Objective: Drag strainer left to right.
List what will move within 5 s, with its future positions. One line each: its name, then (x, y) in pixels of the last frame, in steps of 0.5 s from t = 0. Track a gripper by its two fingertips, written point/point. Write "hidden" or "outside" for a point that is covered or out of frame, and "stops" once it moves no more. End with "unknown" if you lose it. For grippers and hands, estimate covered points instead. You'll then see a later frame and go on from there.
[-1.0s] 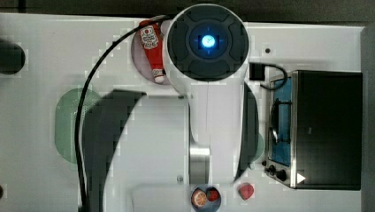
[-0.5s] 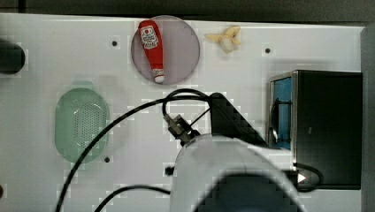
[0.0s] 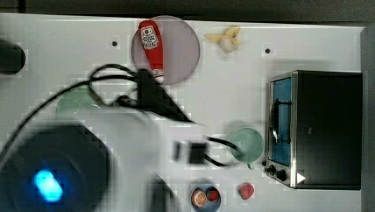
green oval strainer: (82, 125) (82, 125) (82, 125) (82, 125) (83, 125) (85, 126) (91, 125) (110, 124) (131, 124) (156, 126) (176, 127)
gripper: (164, 149)/(135, 114) (84, 152)/(68, 123) (50, 158)/(41, 129) (75, 144)/(71, 119) (105, 141)/(108, 118) (104, 134)/(106, 111) (108, 137)/(110, 114) (127, 142)/(131, 119) (148, 139)/(152, 116) (172, 139)/(174, 116) (193, 139)/(194, 116)

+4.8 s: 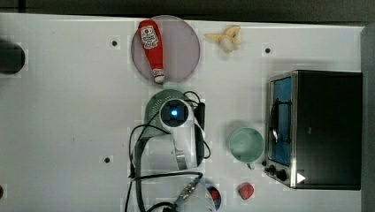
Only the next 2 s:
green oval strainer: (172, 127) (184, 127) (194, 128) stops
gripper: (185, 140)/(186, 117) (204, 141)/(206, 117) (203, 139)/(203, 116) (197, 140)/(189, 112) (210, 147)/(184, 109)

